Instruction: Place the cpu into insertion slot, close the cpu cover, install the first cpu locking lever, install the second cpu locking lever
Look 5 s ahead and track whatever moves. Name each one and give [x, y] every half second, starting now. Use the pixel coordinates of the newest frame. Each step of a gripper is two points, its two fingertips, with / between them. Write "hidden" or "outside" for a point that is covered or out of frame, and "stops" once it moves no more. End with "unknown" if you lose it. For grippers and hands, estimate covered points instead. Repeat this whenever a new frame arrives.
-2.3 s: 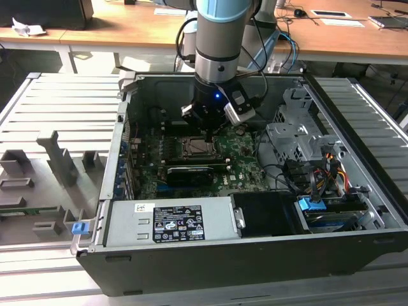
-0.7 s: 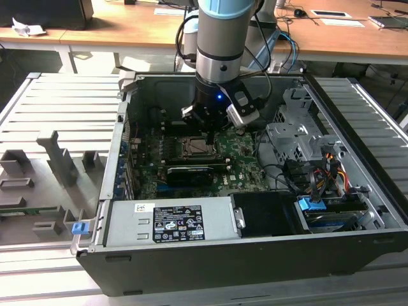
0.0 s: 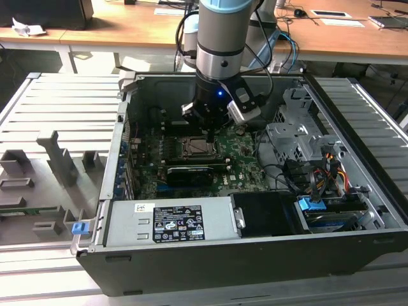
gripper: [210, 142]/[209, 142] [210, 145]/[210, 145] [211, 147]/[210, 147] [211, 148]/[211, 148] [205, 150]/[205, 150] [197, 152]/[196, 152] [197, 153]/[196, 153] [195, 154]/[195, 154] [189, 155]/[189, 155] [186, 156]/[186, 156] [185, 156]/[185, 156]

